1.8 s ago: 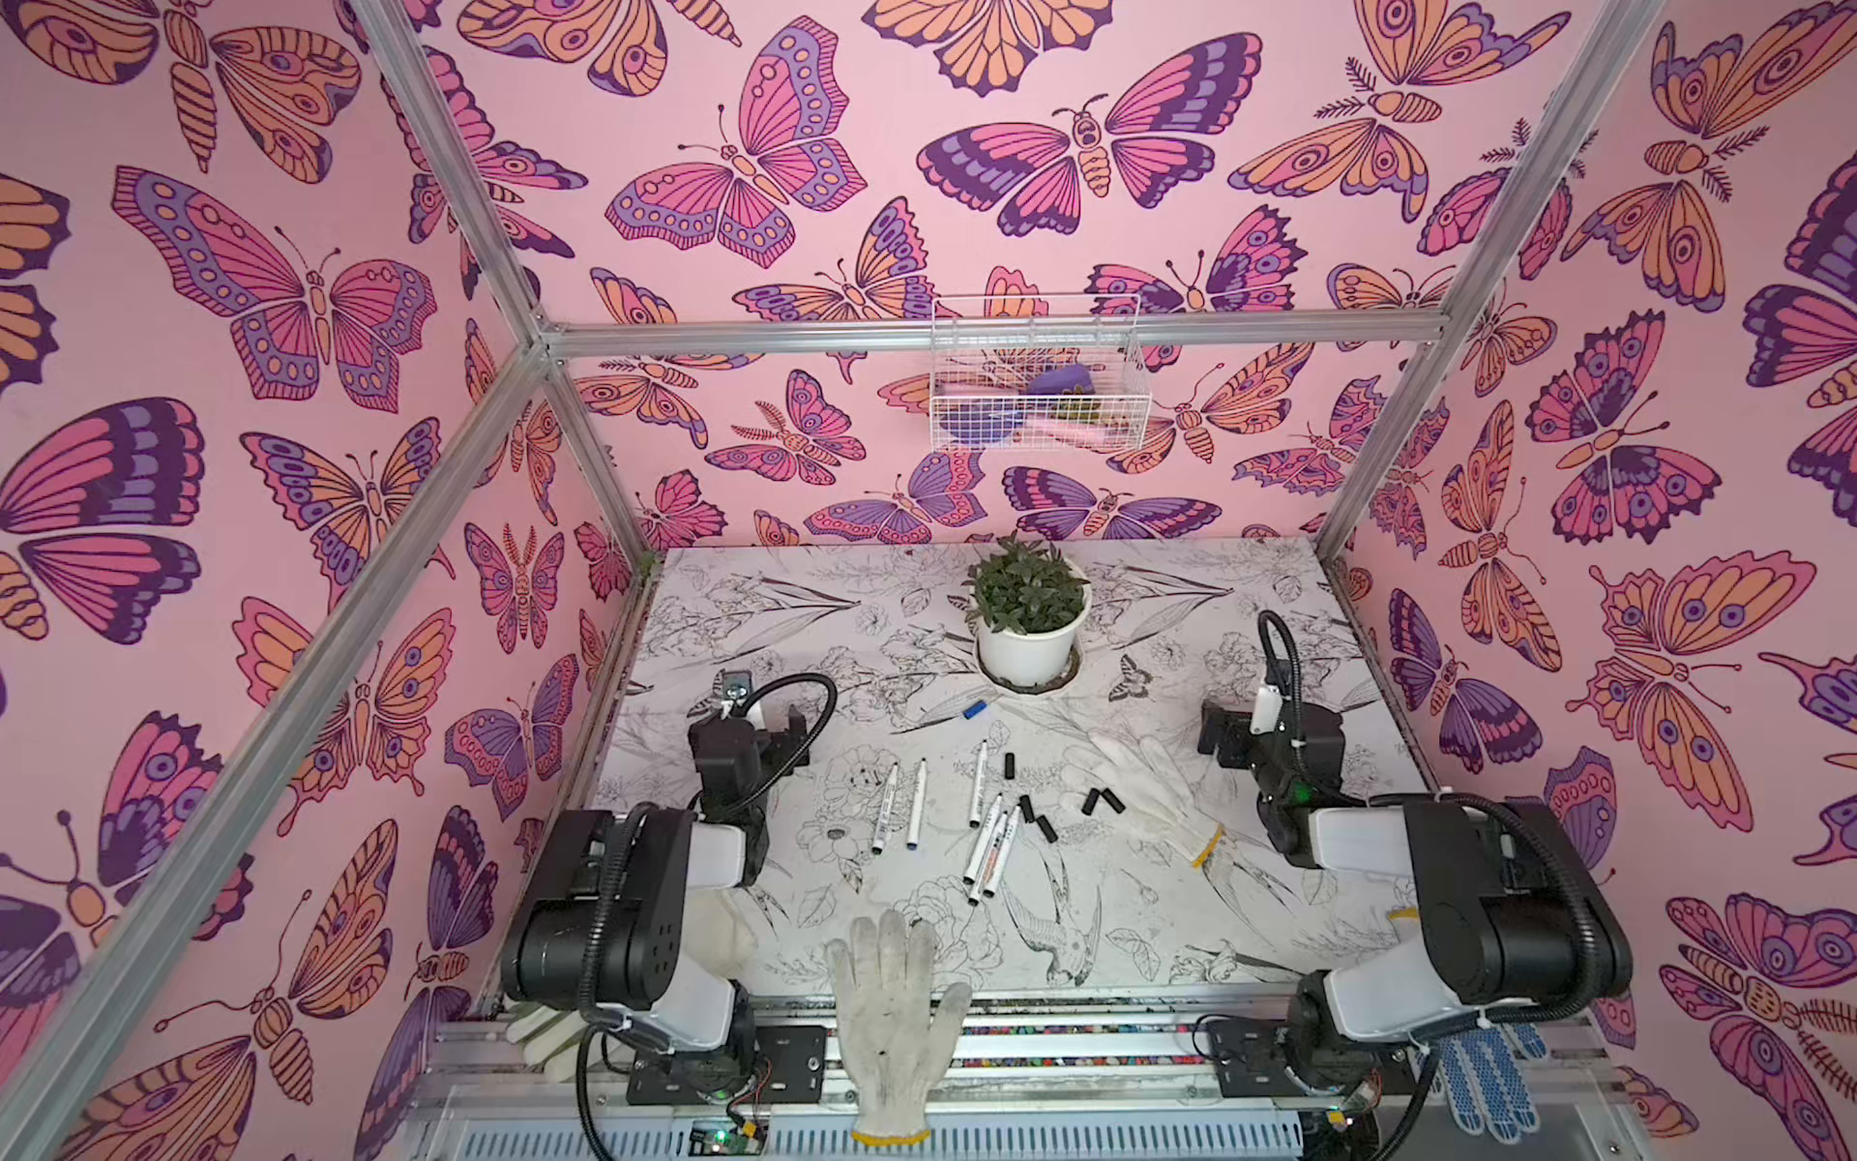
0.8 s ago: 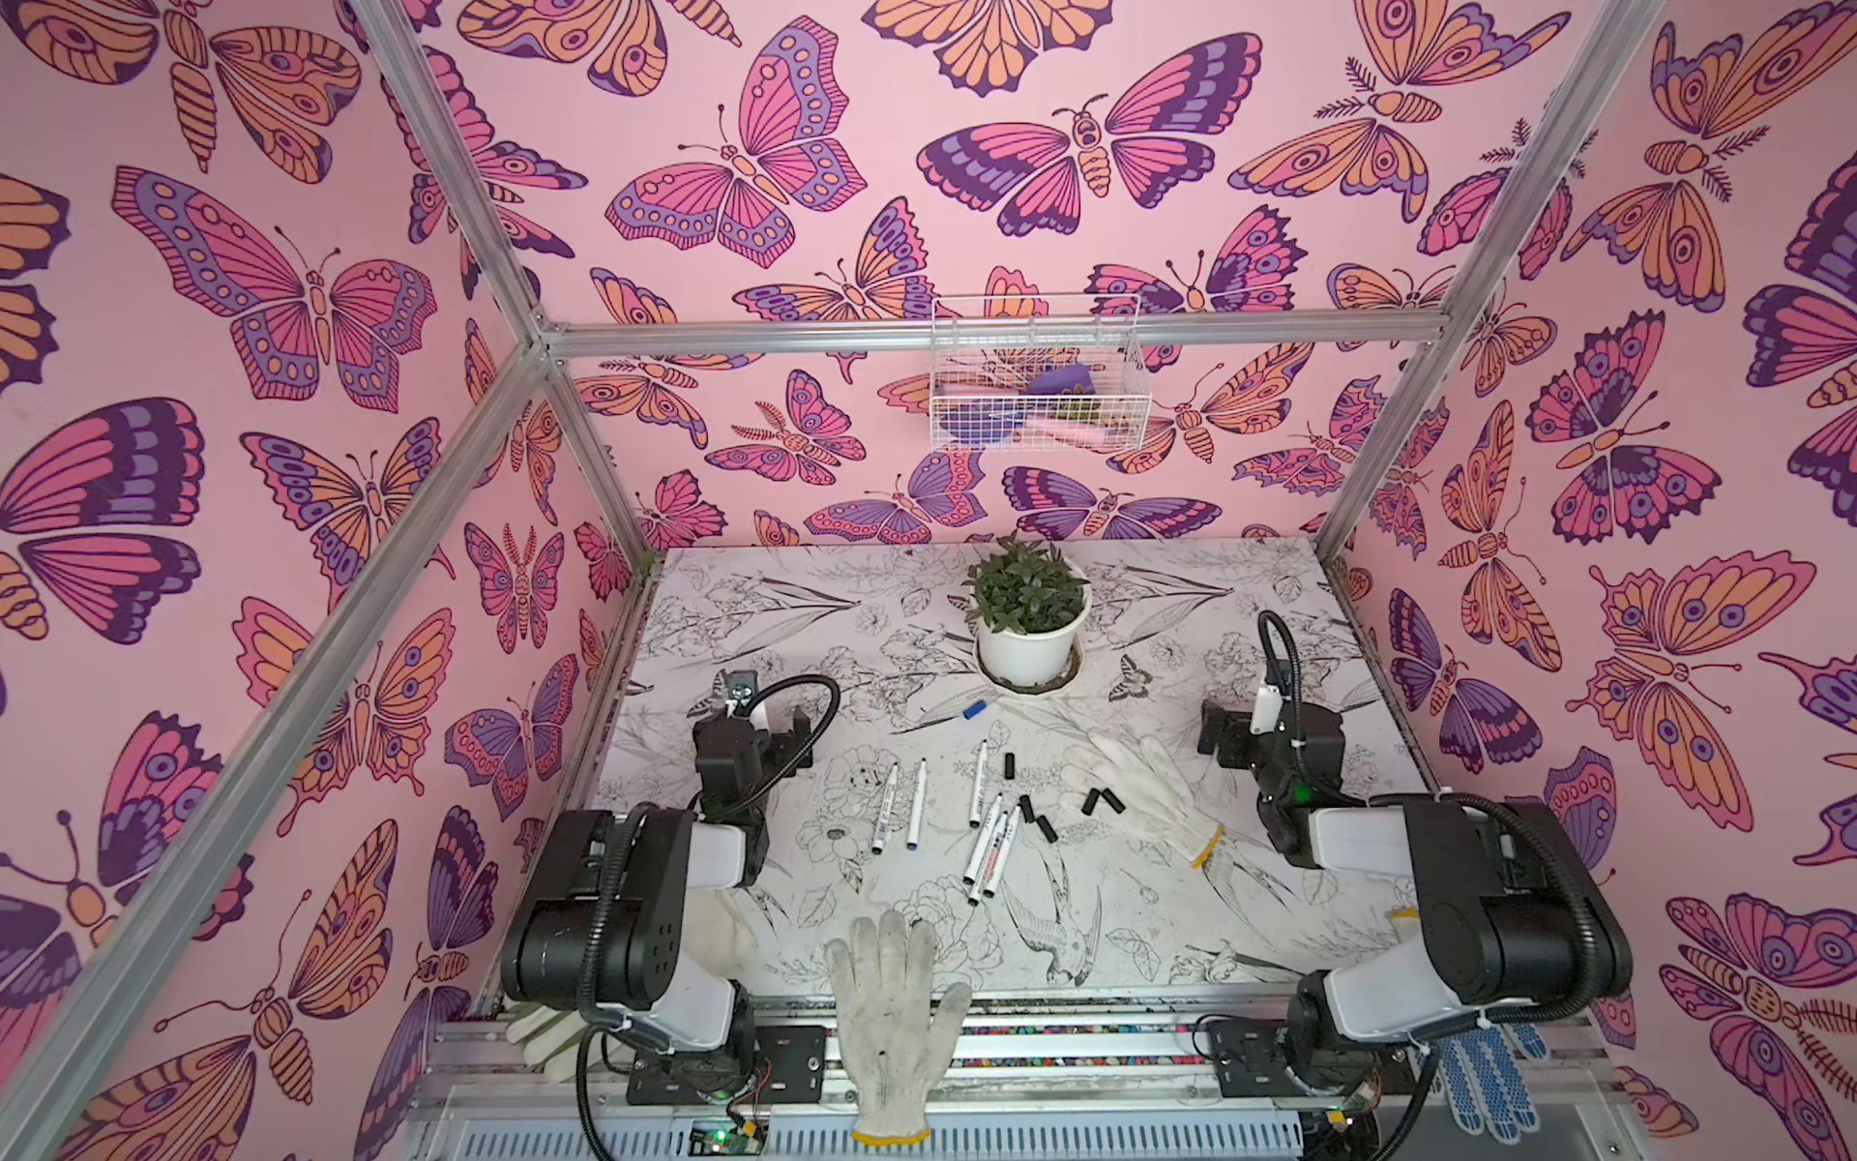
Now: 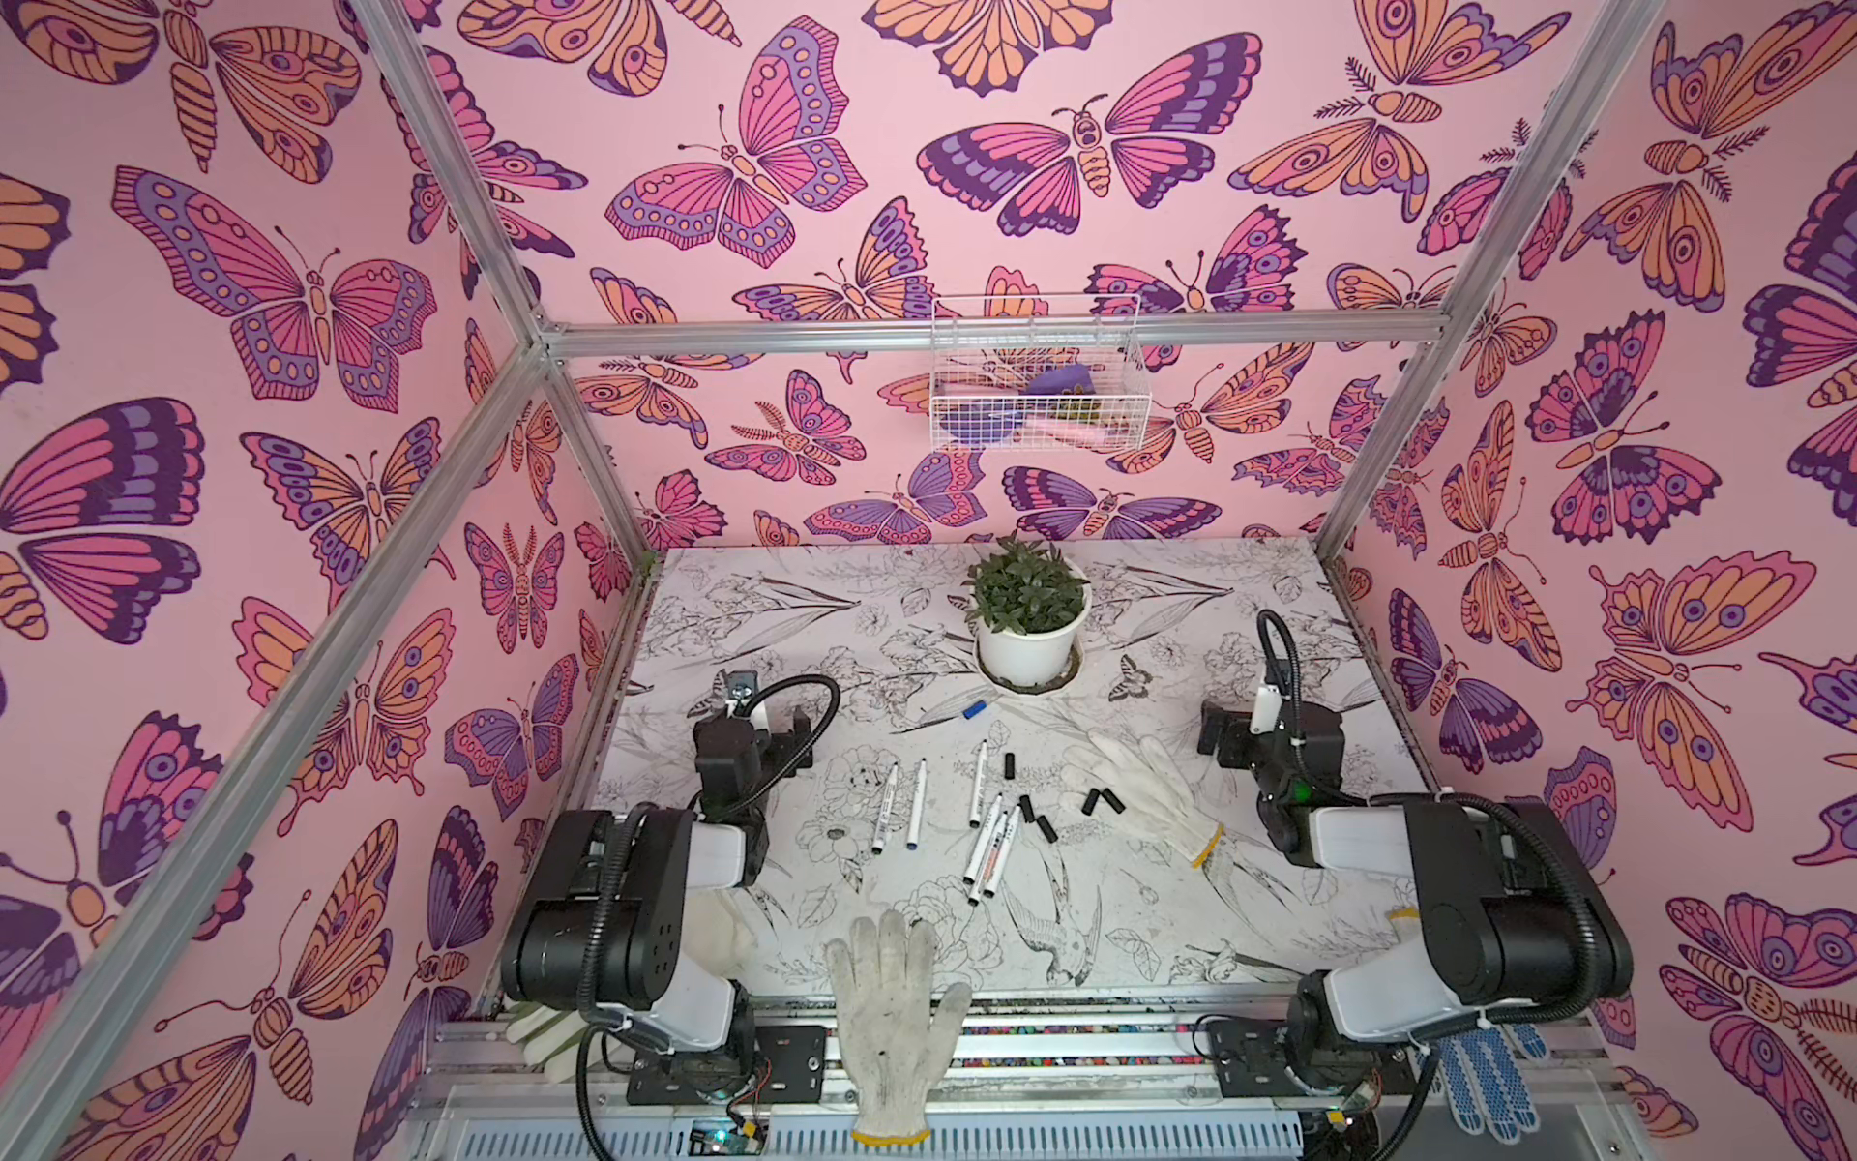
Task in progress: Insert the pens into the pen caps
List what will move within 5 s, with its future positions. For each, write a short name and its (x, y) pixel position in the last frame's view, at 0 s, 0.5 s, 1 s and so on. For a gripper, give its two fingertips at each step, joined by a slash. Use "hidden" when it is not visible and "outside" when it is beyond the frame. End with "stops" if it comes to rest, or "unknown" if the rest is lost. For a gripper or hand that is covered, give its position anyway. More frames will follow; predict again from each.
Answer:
white marker pen: (885, 807) (885, 807) (885, 807) (885, 807) (885, 807) (923, 753) (966, 695) (981, 703) (1000, 709) (997, 717) (980, 724)
left gripper: (772, 720)/(804, 720) (798, 679)/(836, 682) (859, 780)/(897, 783) (864, 799)/(898, 802) (868, 819)/(900, 821) (911, 769)/(930, 773) (955, 715)/(973, 720) (975, 717)/(992, 723) (994, 718)/(1011, 724) (994, 723)/(1011, 729) (972, 733)/(990, 739)
right gripper: (1201, 743)/(1207, 711) (1210, 682)/(1219, 644) (1213, 677)/(1222, 639) (1213, 681)/(1222, 643) (1213, 685)/(1222, 647) (1109, 685)/(1113, 660) (992, 686)/(992, 675) (981, 689)/(981, 678) (982, 684)/(982, 672) (984, 682)/(984, 670) (1000, 667)/(1002, 655)

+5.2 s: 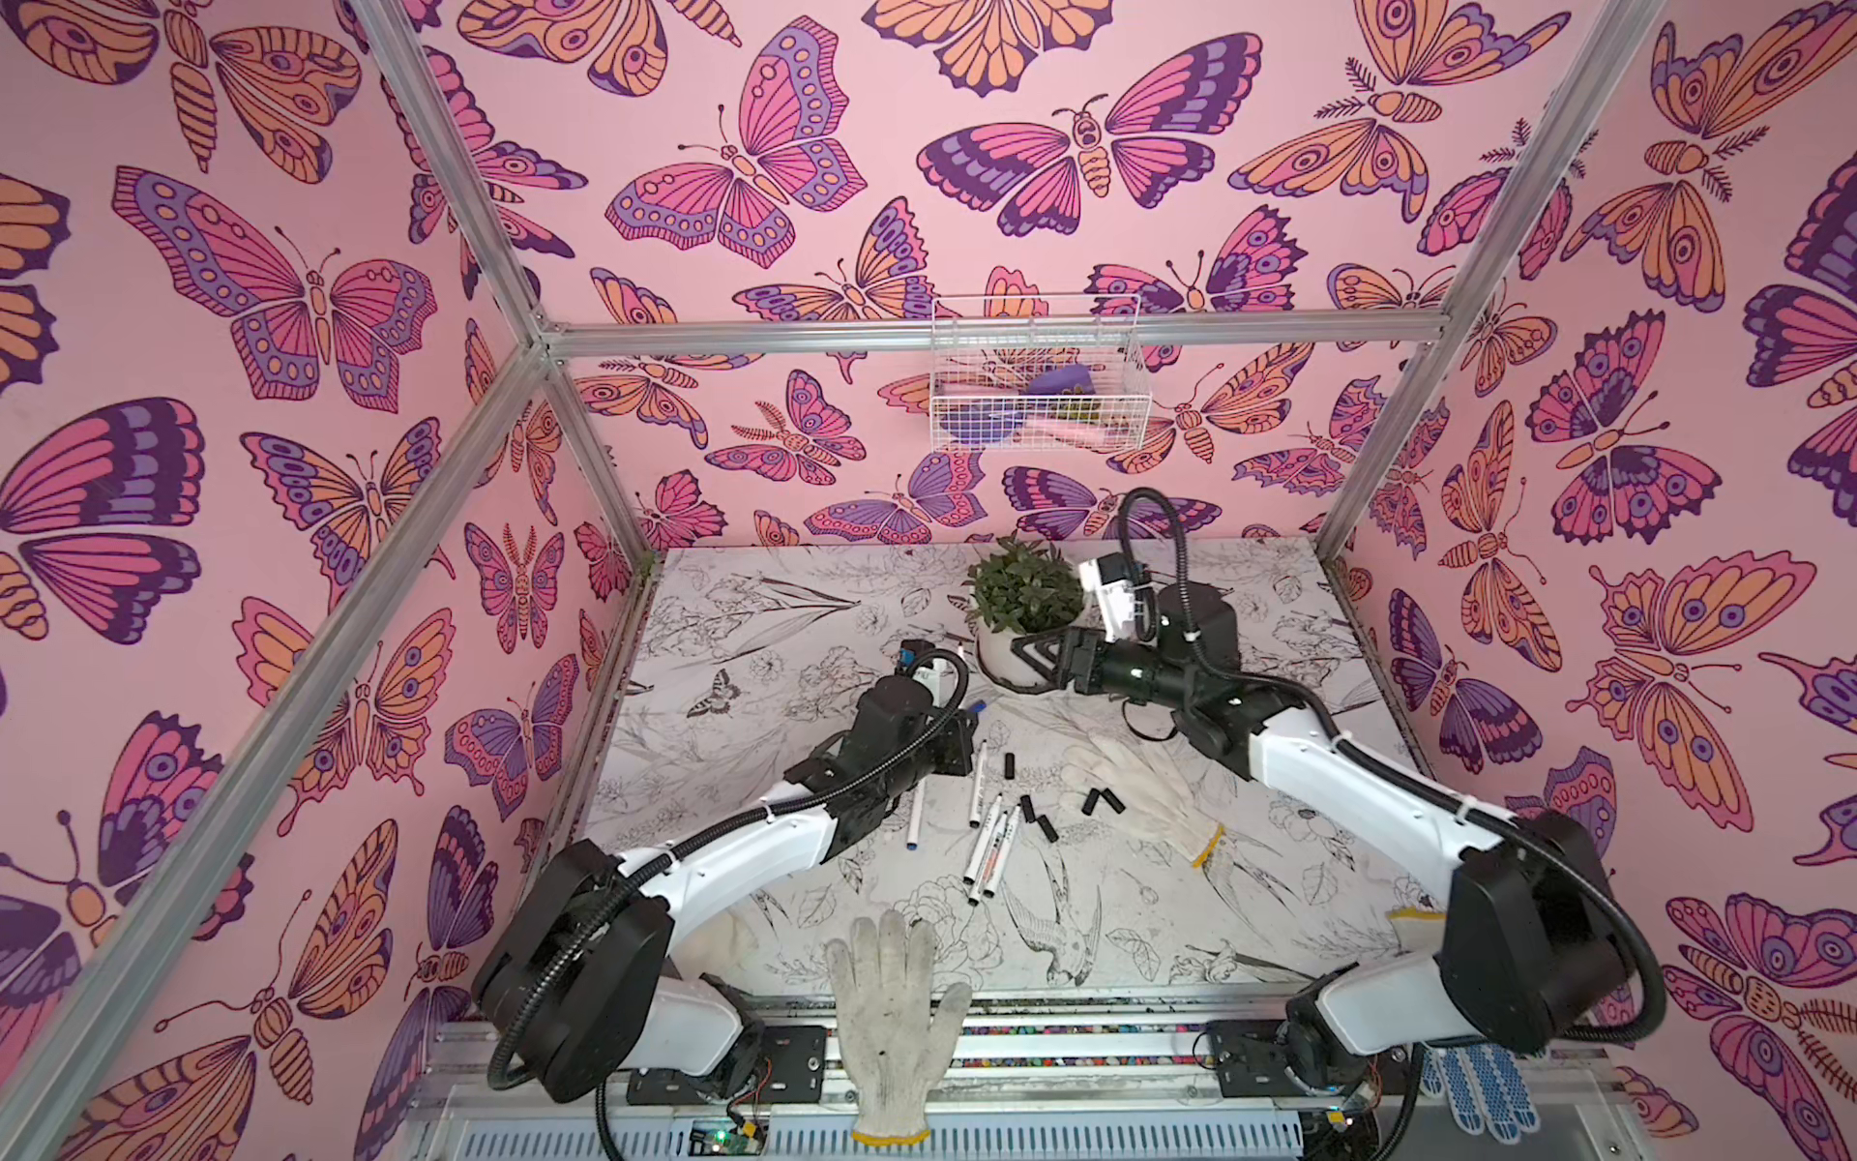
white marker pen: (966, 729) hidden hidden hidden hidden hidden (985, 741) (991, 742) (996, 739) (1001, 735) (1008, 719)
black pen cap: (1091, 801) (1091, 801) (1091, 801) (1091, 801) (1091, 801) (1068, 746) (1028, 660) (1016, 663) (1016, 669) (1018, 673) (1024, 658)
left gripper: (955, 740)/(972, 746) (926, 760)/(943, 766) (926, 760)/(943, 766) (926, 760)/(943, 766) (926, 760)/(943, 766) (947, 763)/(964, 769) (976, 763)/(994, 769) (981, 763)/(999, 768) (985, 760)/(1002, 766) (989, 758)/(1006, 764) (997, 742)/(1014, 748)
right gripper: (1013, 653)/(1016, 641) (1048, 740)/(1050, 723) (1082, 804)/(1100, 789) (1078, 806)/(1102, 794) (1080, 805)/(1101, 797) (1062, 750)/(1074, 741) (1025, 665)/(1028, 651) (1013, 669)/(1016, 655) (1013, 674)/(1016, 659) (1015, 676)/(1018, 661) (1021, 661)/(1024, 647)

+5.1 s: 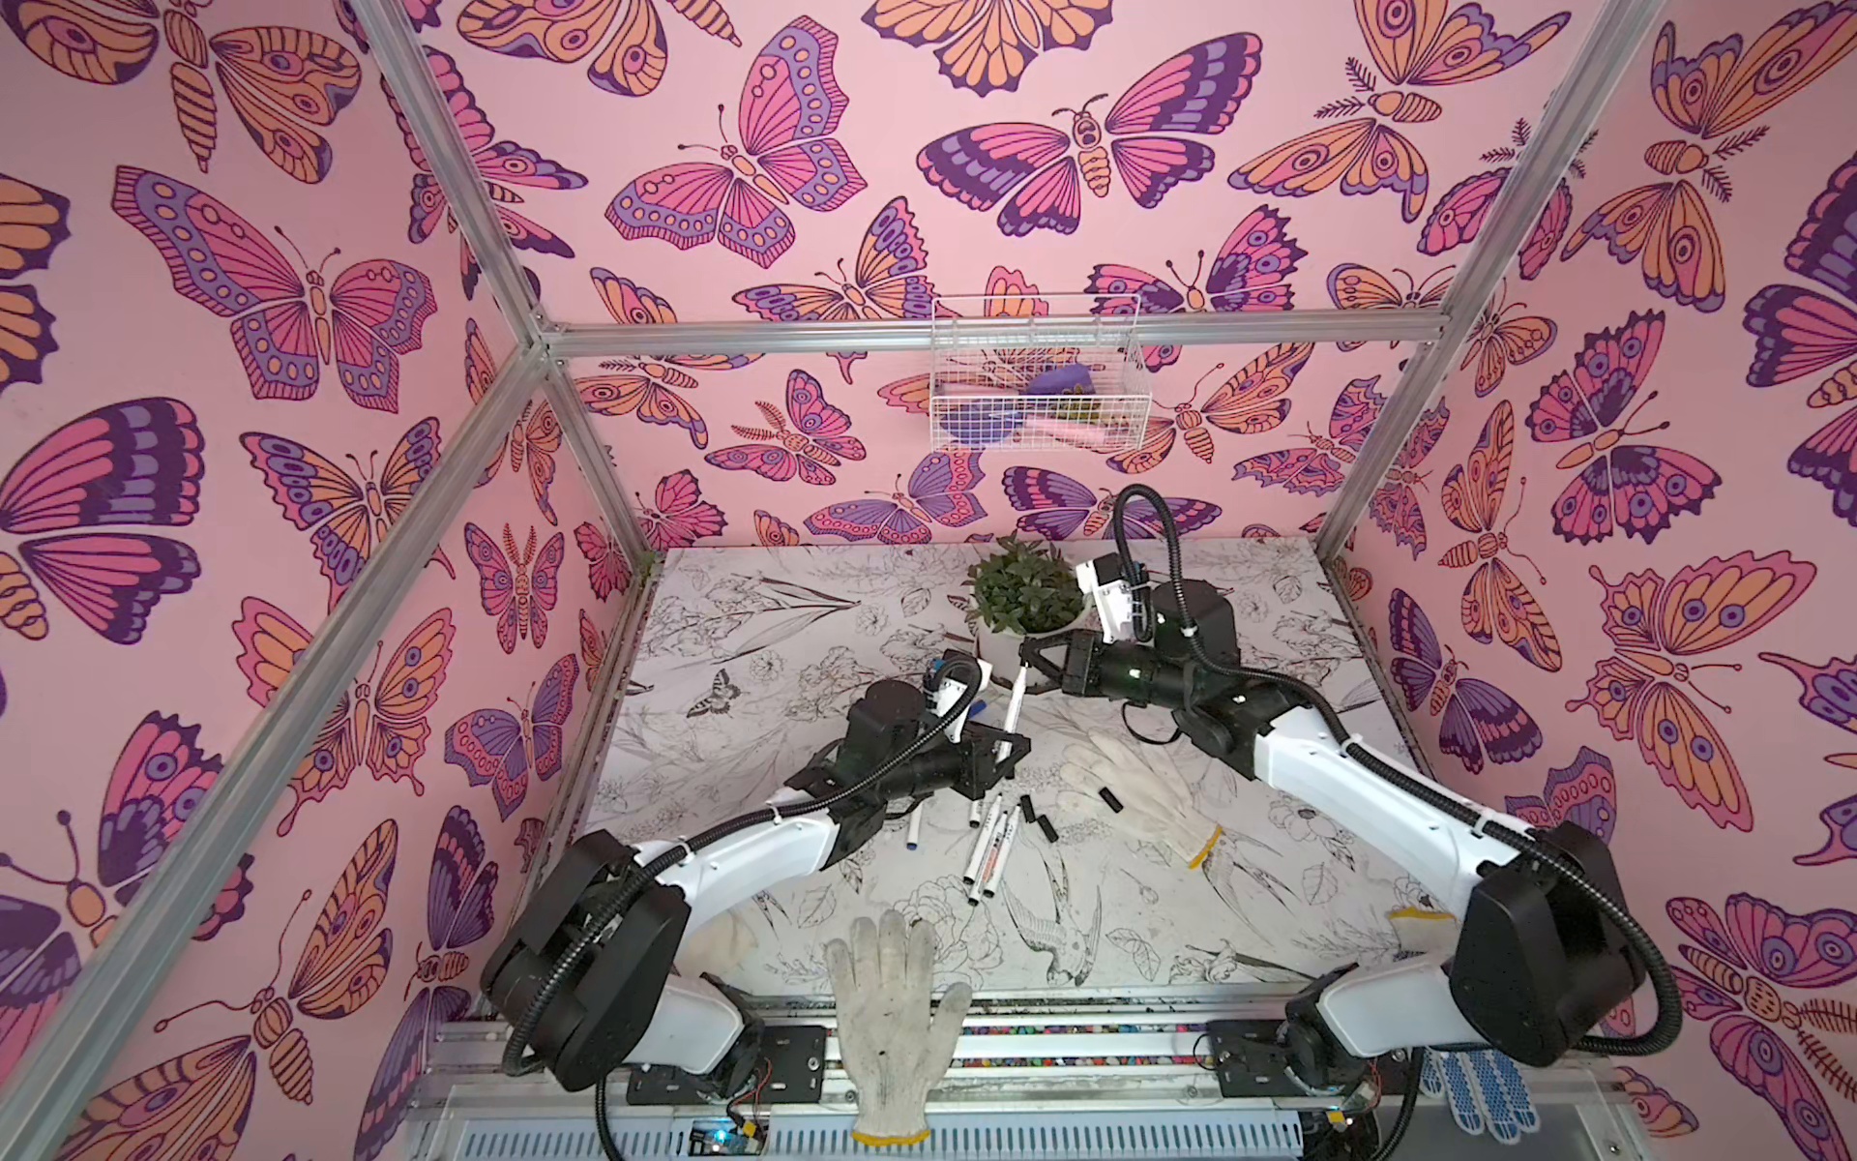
white marker pen: (1010, 717) (1016, 711) (1021, 715) (1027, 720) (1029, 722) (1030, 726) (1029, 732) (1028, 738) (1027, 746) stops
black pen cap: (1024, 656) (1027, 647) (1034, 653) (1042, 659) (1046, 663) (1048, 666) (1048, 673) (1048, 682) (1048, 692) stops
left gripper: (998, 740)/(1016, 746) (1007, 734)/(1024, 740) (1011, 739)/(1029, 744) (1016, 743)/(1033, 749) (1018, 745)/(1035, 751) (1018, 749)/(1036, 755) (1018, 754)/(1035, 760) (1016, 759)/(1034, 765) stops
right gripper: (1021, 659)/(1024, 644) (1027, 653)/(1030, 639) (1033, 657)/(1036, 643) (1039, 662)/(1042, 647) (1043, 666)/(1046, 651) (1045, 671)/(1048, 657) (1045, 679)/(1048, 664) (1047, 687)/(1050, 673) (1048, 697)/(1050, 683) stops

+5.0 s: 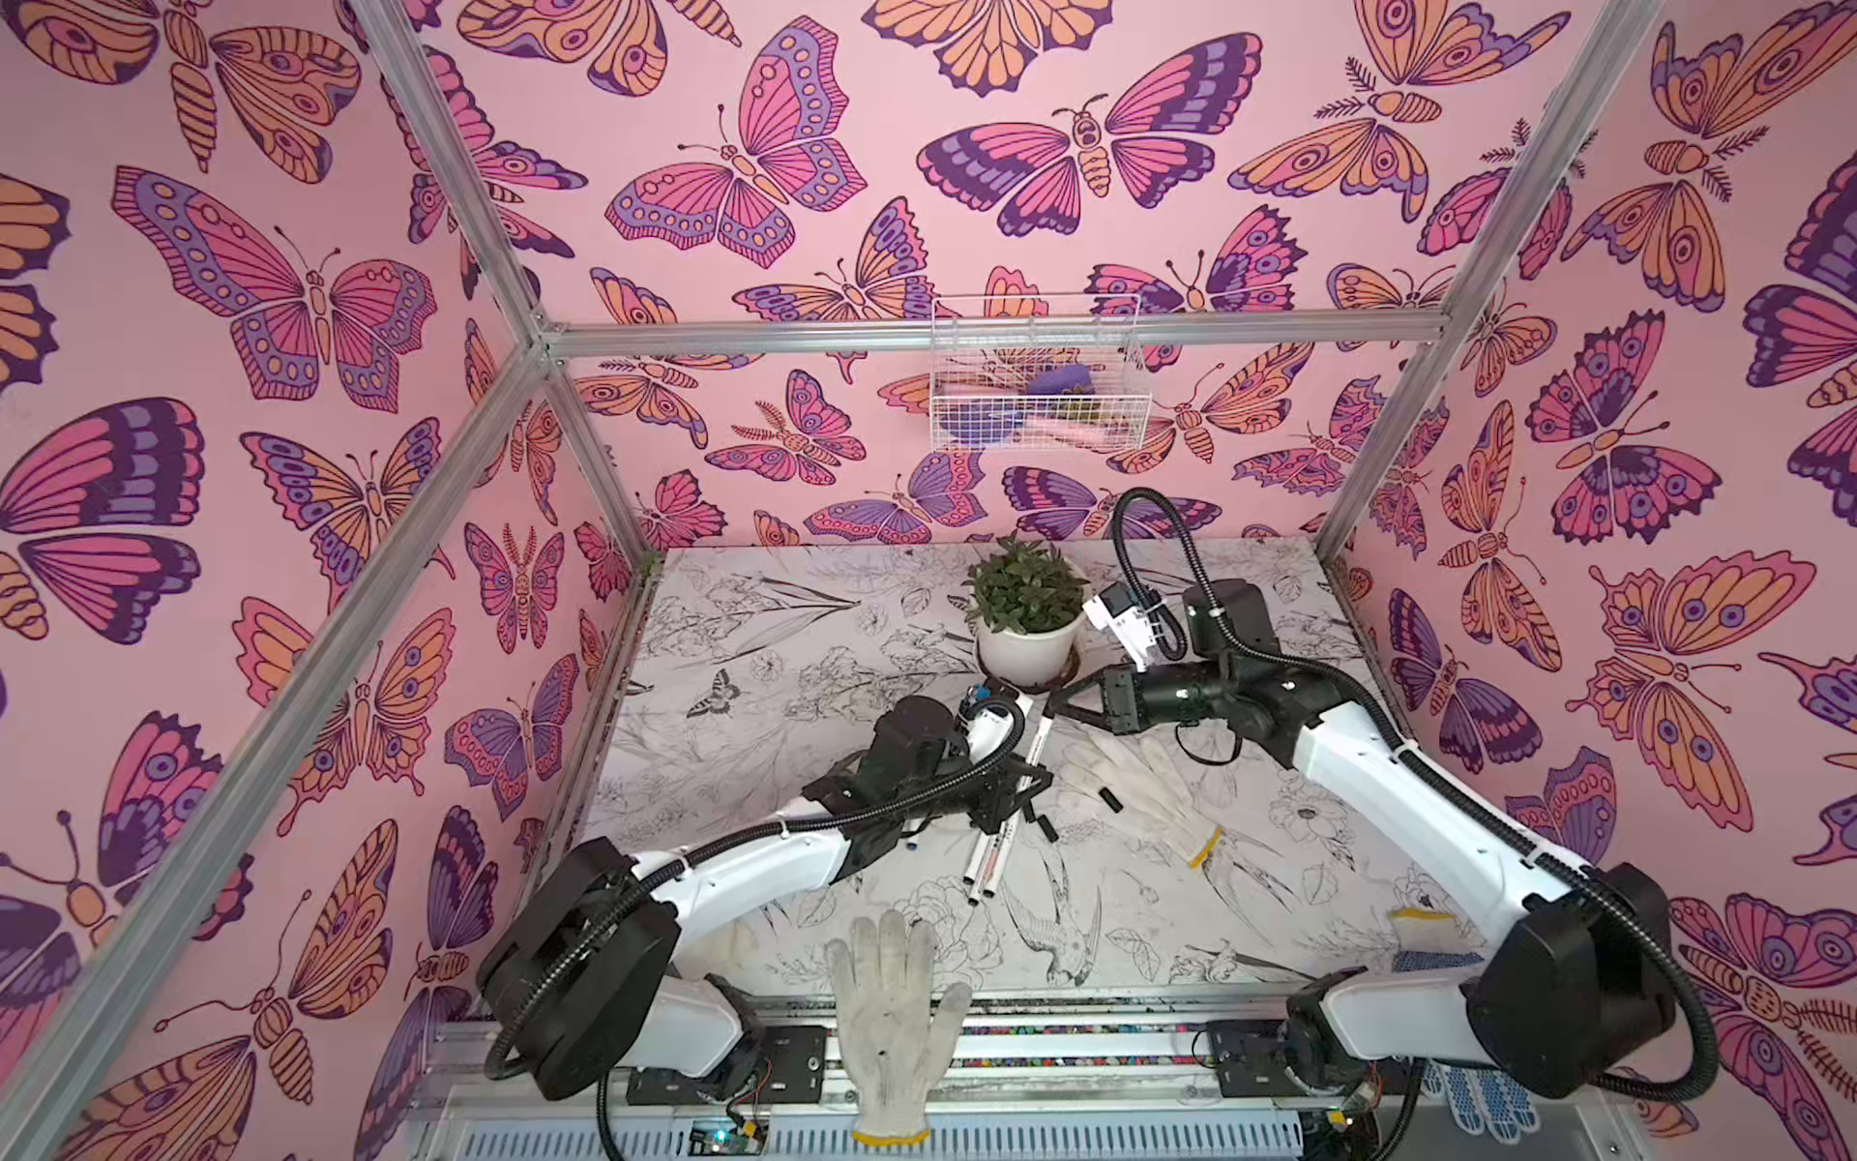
white marker pen: (1033, 758) (1039, 740) (1042, 726) (1045, 720) (1045, 726) (1048, 737) (1045, 741) (1042, 746) (1046, 734) (1002, 730) (949, 686)
black pen cap: (1050, 705) (1048, 697) (1050, 685) (1056, 670) (1058, 675) (1065, 688) (1061, 691) (1056, 697) (1062, 684) (1016, 683) (959, 648)
left gripper: (1021, 772)/(1039, 778) (1030, 752)/(1048, 758) (1033, 737)/(1050, 743) (1033, 740)/(1050, 746) (1033, 747)/(1050, 752) (1036, 758)/(1053, 763) (1034, 761)/(1051, 767) (1030, 766)/(1048, 772) (1034, 754)/(1052, 760) (994, 749)/(1012, 755) (940, 709)/(957, 713)
right gripper: (1048, 708)/(1050, 697) (1045, 705)/(1048, 694) (1045, 694)/(1048, 682) (1045, 668)/(1048, 656) (1047, 670)/(1050, 658) (1050, 682)/(1053, 670) (1048, 687)/(1051, 675) (1045, 694)/(1048, 682) (1049, 681)/(1052, 670) (1077, 661)/(1079, 647) (1089, 662)/(1092, 648)

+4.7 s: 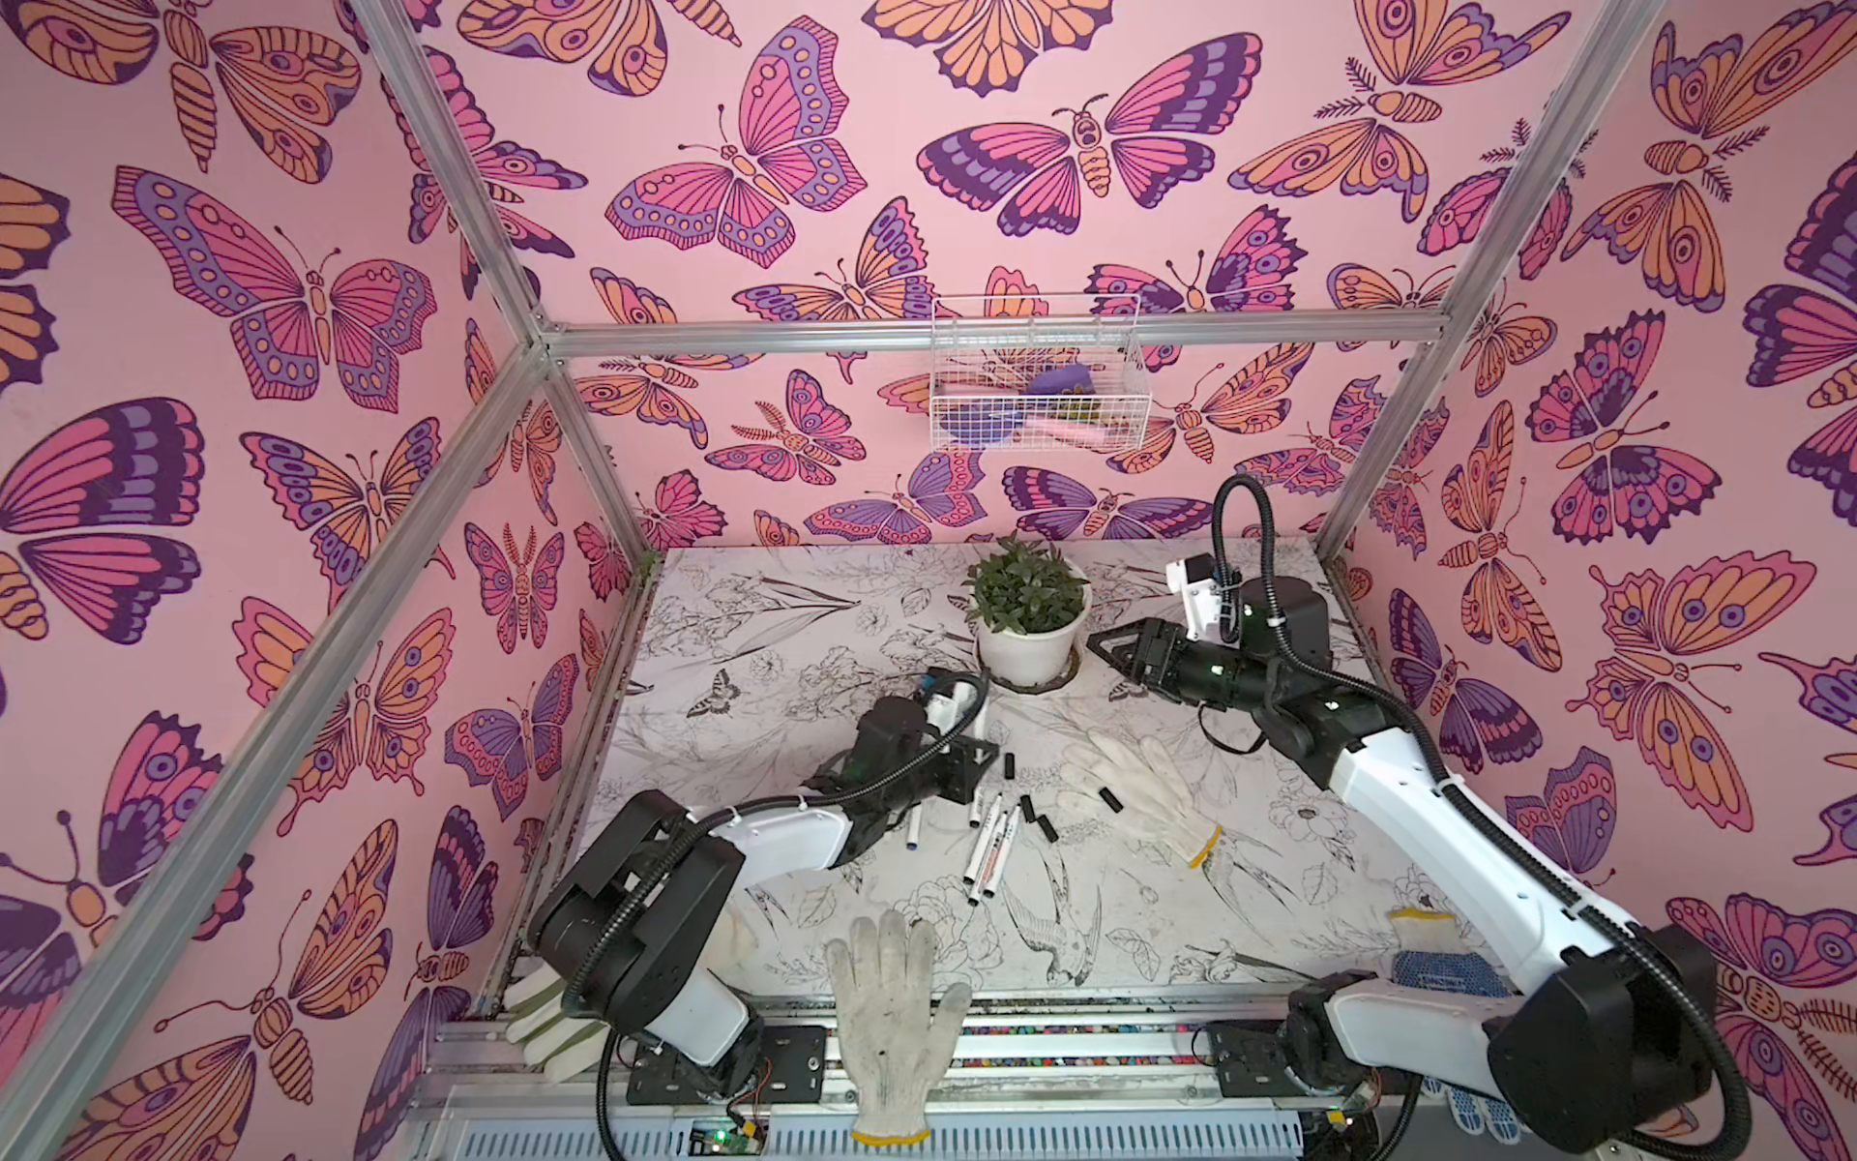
white marker pen: (972, 731) (934, 656) (963, 676) (968, 676) (969, 676) (969, 676) (969, 676) hidden hidden hidden hidden
white marker pen: (917, 801) (917, 801) (917, 801) (917, 801) (917, 801) (917, 801) (980, 736) (1016, 726) (1039, 727) (1054, 719) (1059, 714)
black pen cap: (984, 685) (943, 624) (969, 647) (969, 650) (969, 650) (969, 650) (969, 650) hidden hidden hidden hidden
blue pen cap: hidden (975, 708) (975, 708) (1011, 718) (1042, 724) (1073, 728) stops
left gripper: (966, 749)/(984, 755) (923, 682)/(940, 685) (949, 688)/(972, 694) (915, 763)/(948, 769) (904, 806)/(936, 809) (909, 810)/(930, 813) (969, 745)/(987, 750) (1006, 729)/(1024, 734) (1028, 730)/(1046, 736) (1043, 723)/(1059, 730) (1049, 719)/(1064, 727)
right gripper: (1094, 650)/(1097, 636) (1085, 670)/(1088, 656) (1085, 673)/(1088, 659) (1083, 683)/(1086, 669) (1082, 685)/(1085, 670) (1082, 687)/(1085, 673) (1045, 709)/(1048, 694) (1034, 706)/(1037, 693) (1038, 695)/(1041, 682) stops

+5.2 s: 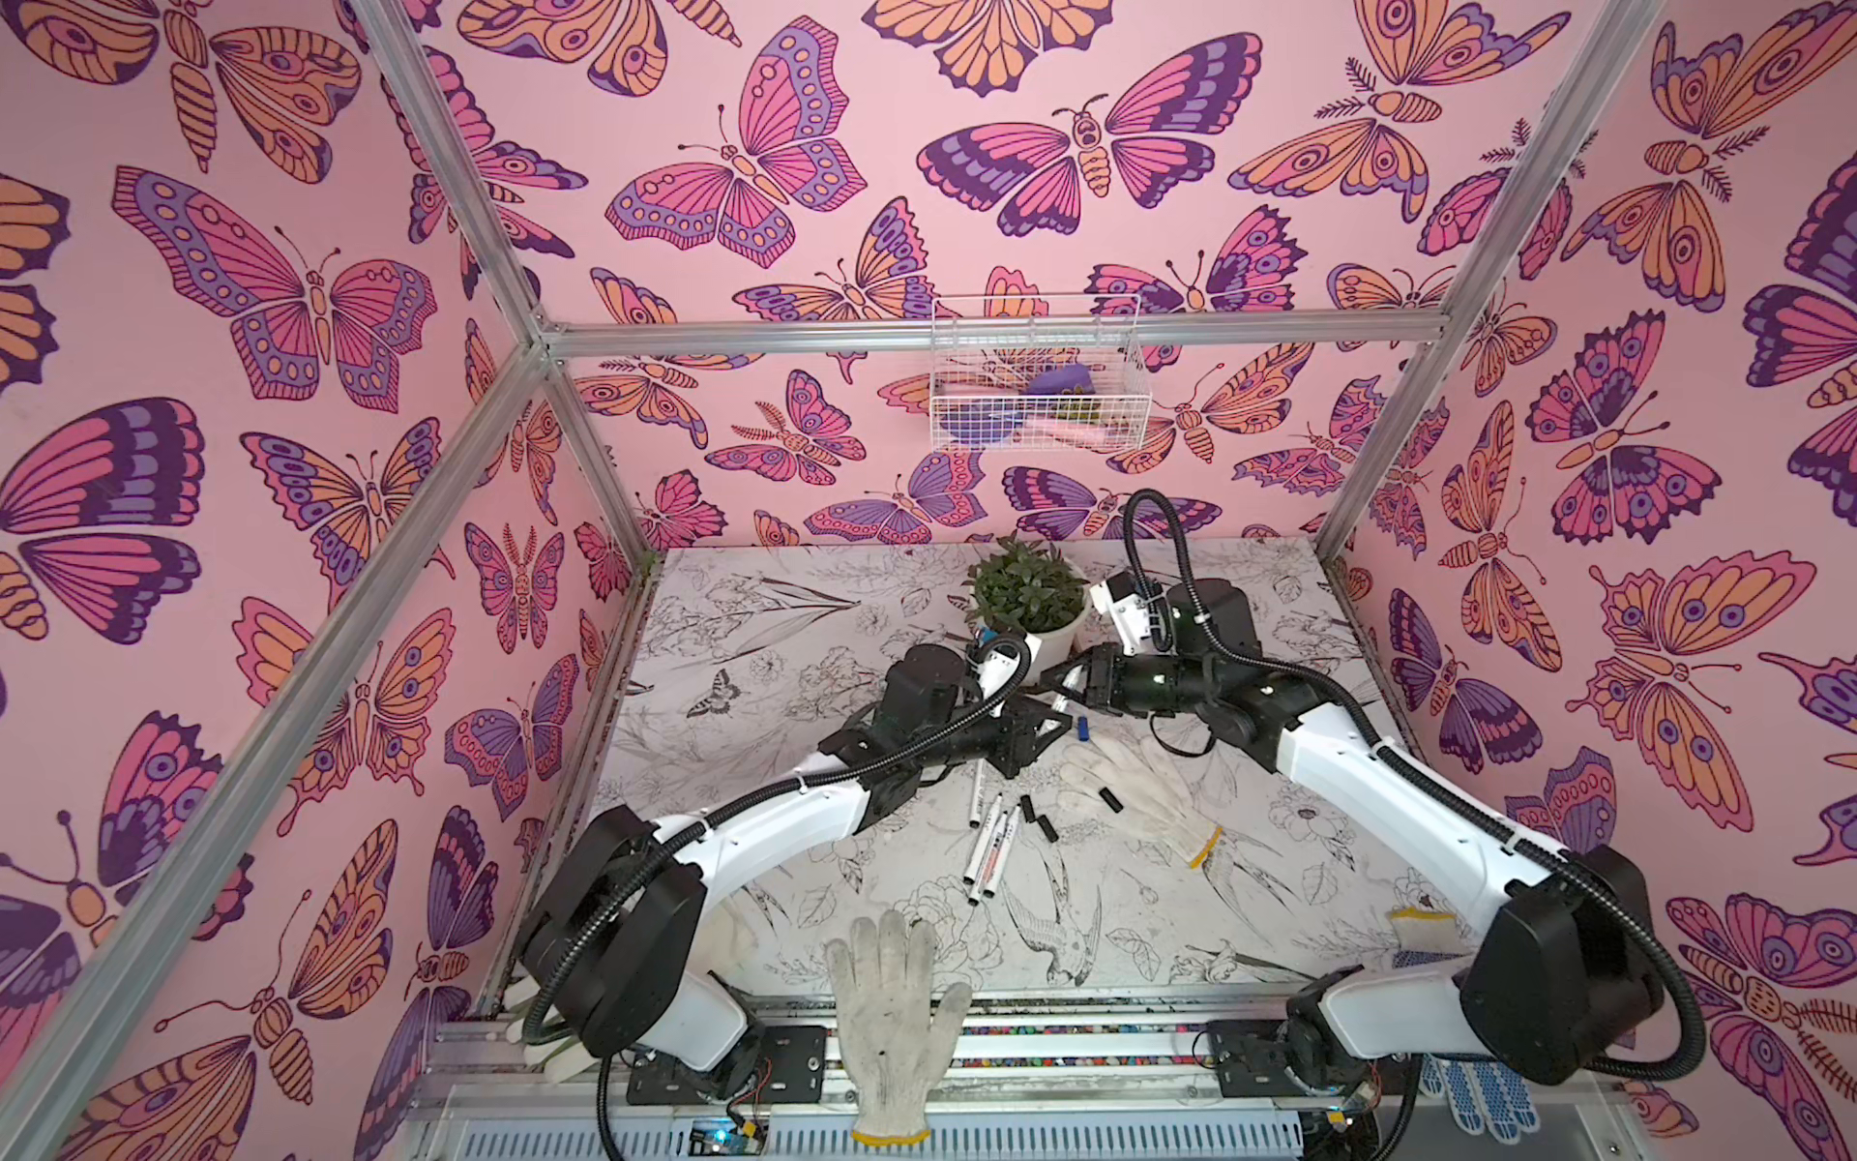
white marker pen: (1059, 714) (1035, 725) (1010, 736) (993, 730) (989, 729) (992, 729) (1022, 730) (1046, 722) (1058, 729) stops
blue pen cap: (1082, 729) (1082, 729) (1082, 729) (1082, 729) hidden hidden (1086, 675) stops
left gripper: (1050, 720)/(1065, 729) (1024, 736)/(1040, 743) (999, 752)/(1016, 758) (983, 750)/(1001, 756) (978, 747)/(996, 752) (980, 748)/(998, 754) (1008, 749)/(1025, 755) (1031, 740)/(1048, 745) (1041, 746)/(1058, 752) (1053, 752)/(1071, 760) (1053, 752)/(1071, 760)
right gripper: (1050, 688)/(1053, 673) (1072, 678)/(1075, 664) (1094, 669)/(1097, 654) (1080, 710)/(1097, 703) (1074, 729)/(1092, 723) (1074, 708)/(1086, 700) (1083, 674)/(1090, 662) stops

